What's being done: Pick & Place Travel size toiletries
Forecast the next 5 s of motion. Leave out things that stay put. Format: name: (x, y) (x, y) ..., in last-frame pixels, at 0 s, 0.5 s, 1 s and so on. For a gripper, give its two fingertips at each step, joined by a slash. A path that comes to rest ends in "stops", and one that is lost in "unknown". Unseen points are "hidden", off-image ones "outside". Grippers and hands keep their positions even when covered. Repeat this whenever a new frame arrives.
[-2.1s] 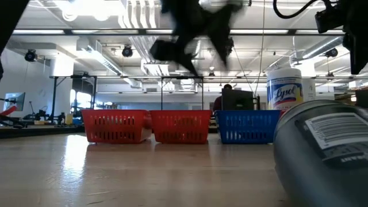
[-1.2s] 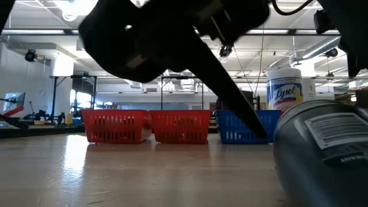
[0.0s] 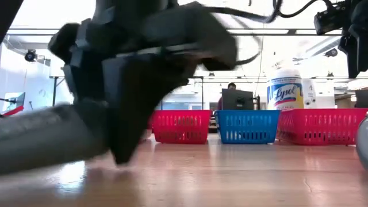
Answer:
gray deodorant stick: (47, 138) (101, 49) (112, 96) (112, 117) stops
gray deodorant stick: (365, 144) (365, 144) (365, 144) (365, 144) (365, 144) (365, 144) (364, 146) (357, 151) hidden hidden hidden
robot's left gripper: (104, 149)/(130, 158) (120, 61)/(136, 58) (120, 95)/(135, 91) (114, 106)/(136, 100) (136, 65)/(159, 45) (122, 62)/(146, 39) (109, 55)/(127, 26) (112, 54)/(128, 27) (96, 41)/(105, 6) outside outside
robot's right gripper: (363, 71)/(354, 78) (360, 71)/(354, 78) (357, 70)/(355, 78) (353, 53)/(346, 75) outside outside/(354, 108) outside/(309, 123) outside/(323, 161) outside/(330, 152) (188, 1)/(194, 19) outside

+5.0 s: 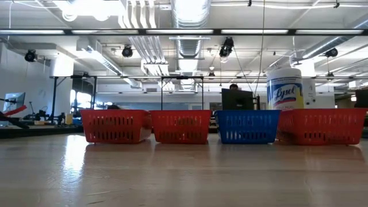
gray deodorant stick: (112, 117) (112, 117) (112, 117) (112, 117) (112, 117) (112, 117) (111, 117) (104, 117) stops
gray deodorant stick: hidden hidden hidden hidden hidden hidden (136, 82) (128, 91) (126, 96) (125, 99) (125, 103)
red plastic basket: (116, 126) (116, 126) (116, 126) (116, 126) (116, 126) (116, 126) (114, 126) (108, 126) stops
robot's left gripper: outside outside outside outside outside (128, 27)/(139, 14) (131, 98)/(145, 86) (125, 106)/(140, 93) (117, 88)/(132, 76) (108, 104)/(126, 93) (110, 98)/(130, 84)
robot's right gripper: outside outside outside outside outside outside outside outside/(210, 1) outside/(210, 1) outside/(212, 5) outside/(213, 6)

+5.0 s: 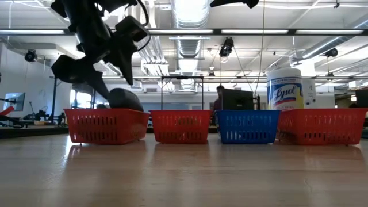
robot's left gripper: (110, 98)/(130, 84) (122, 52)/(137, 34) (118, 38)/(124, 19) (110, 47)/(109, 26) (99, 44)/(96, 26) (95, 61)/(94, 45) (95, 62)/(94, 46) (95, 53)/(90, 44) (95, 57)/(88, 49) stops
robot's right gripper: outside/(213, 6) outside/(223, 1) (260, 3)/(263, 25) (281, 25)/(284, 39) (302, 27)/(304, 38) (299, 36)/(301, 46) (294, 43)/(297, 52) (292, 45)/(296, 55) (291, 44)/(296, 56) (292, 44)/(296, 55) (291, 18)/(288, 32)

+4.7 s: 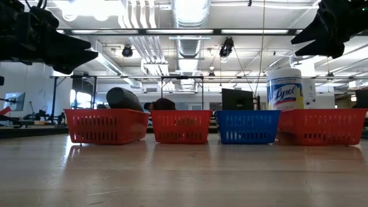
robot's right gripper: (292, 45)/(296, 55) (302, 5)/(290, 17) (297, 40)/(287, 49) (297, 51)/(285, 62) (299, 51)/(284, 63) (300, 50)/(283, 64) (299, 50)/(284, 64) stops

